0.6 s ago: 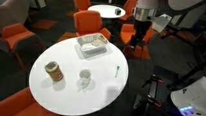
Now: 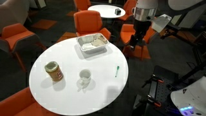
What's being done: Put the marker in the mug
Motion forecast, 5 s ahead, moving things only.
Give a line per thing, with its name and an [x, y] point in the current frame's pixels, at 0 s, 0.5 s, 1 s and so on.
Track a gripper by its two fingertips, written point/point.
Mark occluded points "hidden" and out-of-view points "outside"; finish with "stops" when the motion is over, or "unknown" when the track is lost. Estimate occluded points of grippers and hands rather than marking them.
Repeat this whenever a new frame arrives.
green marker: [117, 72] [117, 72] [117, 72] [117, 72] [117, 72] [117, 72] [117, 72] [115, 71] [110, 68] [102, 63] hidden
gripper: [139, 43]/[132, 50] [130, 51]/[119, 55] [123, 60]/[113, 60] [121, 65]/[112, 62] [124, 69]/[115, 66] [124, 71]/[115, 69] [119, 70]/[115, 69] [117, 69]/[115, 69] [111, 66]/[110, 66] [104, 59]/[103, 59] [91, 61]/[90, 61]

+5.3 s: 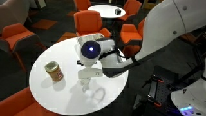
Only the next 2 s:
gripper: [87, 64]/[86, 64] [84, 68]/[83, 68] [87, 70]/[81, 71] [95, 60]/[84, 63] [102, 54]/[92, 59]

